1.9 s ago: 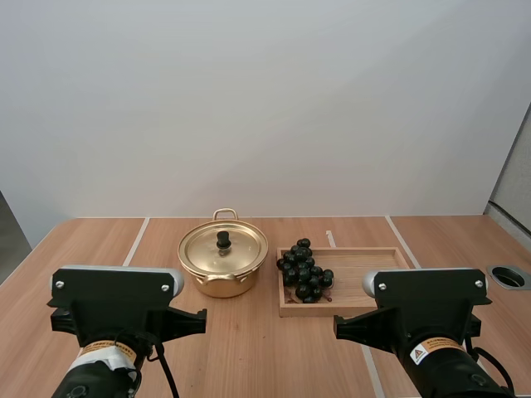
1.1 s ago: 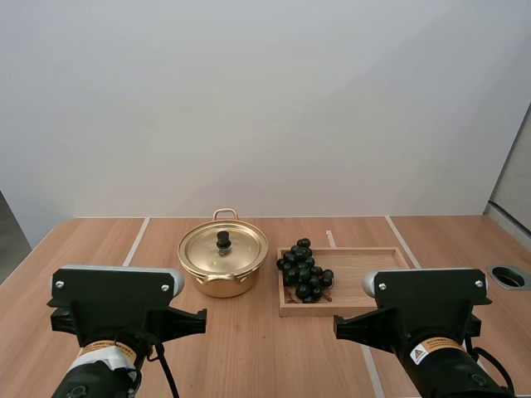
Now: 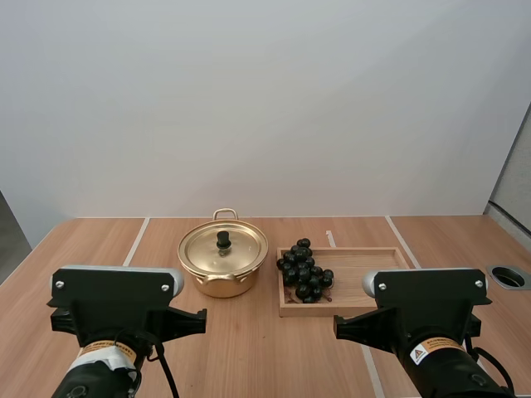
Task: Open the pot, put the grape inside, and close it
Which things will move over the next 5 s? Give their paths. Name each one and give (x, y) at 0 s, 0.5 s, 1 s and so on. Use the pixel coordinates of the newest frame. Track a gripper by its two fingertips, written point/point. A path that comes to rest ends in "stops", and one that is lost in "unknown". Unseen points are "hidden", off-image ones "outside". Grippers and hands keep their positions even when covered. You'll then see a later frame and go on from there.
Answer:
robot's left gripper: (153, 285)/(153, 285) (153, 285)/(153, 285) (153, 283)/(153, 283) (136, 213)/(136, 213) (134, 162)/(134, 162) (150, 179)/(150, 179) (154, 190)/(154, 190) (149, 174)/(179, 195) (181, 207)/(211, 231) (211, 202)/(240, 222) (213, 217)/(242, 234)
robot's right gripper: (383, 298)/(383, 298) (383, 298)/(383, 298) (383, 296)/(383, 296) (403, 220)/(403, 220) (393, 187)/(393, 187) (376, 180)/(376, 180) (372, 190)/(372, 190) (356, 191)/(389, 182) (352, 198)/(393, 185) (350, 206)/(392, 194) (340, 223)/(380, 214)

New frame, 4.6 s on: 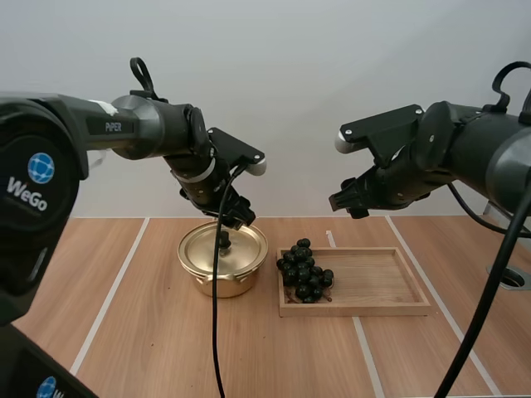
gold pot lid with black knob: (223, 247) (223, 247) (223, 247) (223, 247) (223, 215) (219, 150) (214, 109) (216, 104) (217, 93) (214, 64) (205, 28)
bunch of dark grapes: (304, 271) (304, 271) (304, 271) (304, 271) (304, 271) (304, 271) (304, 271) (304, 270) (303, 265) (301, 253) (299, 230)
robot's left gripper: (212, 207)/(240, 226) (214, 219)/(242, 236) (215, 230)/(243, 246) (223, 235)/(234, 241) (225, 212)/(235, 218) (217, 128)/(230, 135) (208, 88)/(222, 96) (213, 87)/(227, 95) (213, 87)/(228, 95) (210, 58)/(226, 66) outside
robot's right gripper: (349, 205)/(390, 194) (339, 226)/(379, 217) (337, 229)/(376, 221) (336, 232)/(375, 224) (326, 246)/(363, 239) (296, 271)/(329, 262) (299, 286)/(330, 275) (301, 285)/(322, 278) (303, 283)/(320, 278) (306, 260)/(317, 256) (306, 225)/(314, 223)

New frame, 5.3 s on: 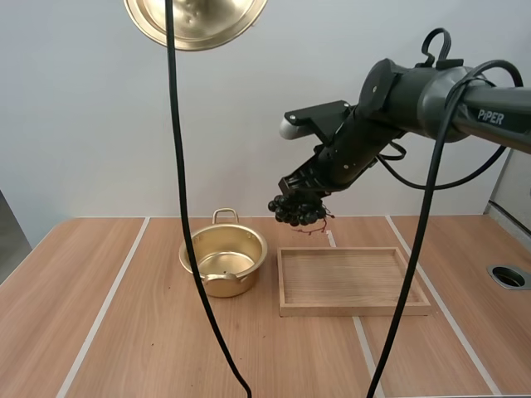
bunch of dark grapes: (298, 206) (261, 206) (237, 213) (228, 227) (216, 242) (216, 256) (220, 260) stops
robot's right gripper: (305, 196)/(313, 194) (286, 176)/(293, 174) (241, 198)/(247, 196) (238, 215)/(243, 212) (219, 234)/(225, 232) (224, 253)/(229, 250) (234, 255)/(239, 252) (237, 266)/(242, 263) (229, 270)/(250, 259) (224, 260)/(252, 244) (220, 219)/(249, 202)

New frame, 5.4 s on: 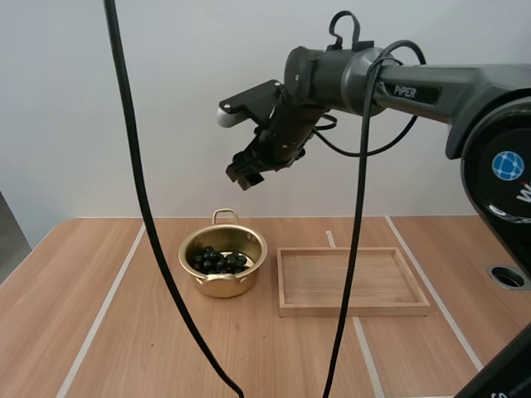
gold pot lid with black knob: hidden hidden (197, 22) (209, 117) (217, 171) (218, 200) (219, 229) (219, 241) (218, 246) stops
robot's left gripper: outside outside outside/(205, 5) (203, 101)/(219, 108) (211, 157)/(225, 162) (214, 198)/(227, 204) (217, 219)/(230, 224) (218, 232)/(230, 238) stops
robot's right gripper: (245, 184)/(276, 167) (342, 144)/(381, 134) (383, 101)/(384, 101) (382, 89)/(382, 89) (380, 90)/(380, 90) (379, 94)/(379, 94) stops

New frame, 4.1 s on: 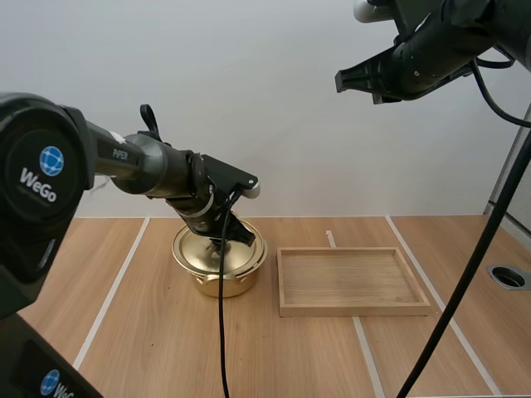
robot's left gripper: (219, 233)/(230, 239) (220, 234)/(231, 239) (221, 234)/(233, 239) (221, 233)/(233, 239) (213, 220)/(244, 234) (208, 106)/(246, 122) (197, 29)/(204, 32) outside outside (56, 57)/(56, 57) (118, 183)/(118, 183)
robot's right gripper: (379, 95)/(379, 95) (379, 95)/(379, 95) (378, 95)/(378, 95) (378, 95)/(378, 95) (378, 95)/(378, 95) (378, 96)/(378, 96) (378, 97)/(378, 97) (356, 91)/(357, 91) (353, 49)/(354, 49) (366, 127)/(366, 127) (363, 188)/(364, 188)

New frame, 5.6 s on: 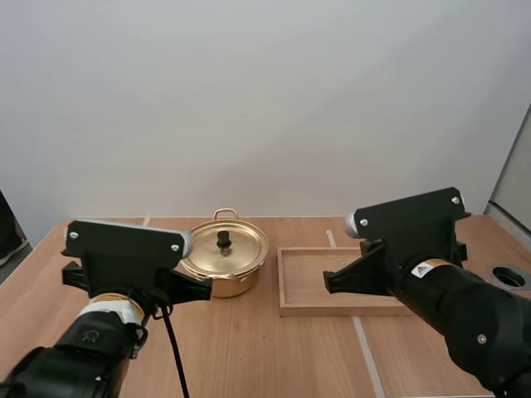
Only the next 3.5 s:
robot's left gripper: (161, 253)/(161, 253) (164, 279)/(164, 279) (164, 279)/(164, 279) (163, 280)/(163, 280) (163, 279)/(163, 279) (141, 267)/(141, 267) (143, 285)/(143, 285) (147, 284)/(147, 284)
robot's right gripper: (366, 251)/(366, 251) (369, 294)/(369, 294) (370, 294)/(370, 294) (376, 285)/(376, 285) (380, 269)/(380, 269) (386, 282)/(386, 282) (387, 297)/(387, 297) (387, 297)/(387, 297)

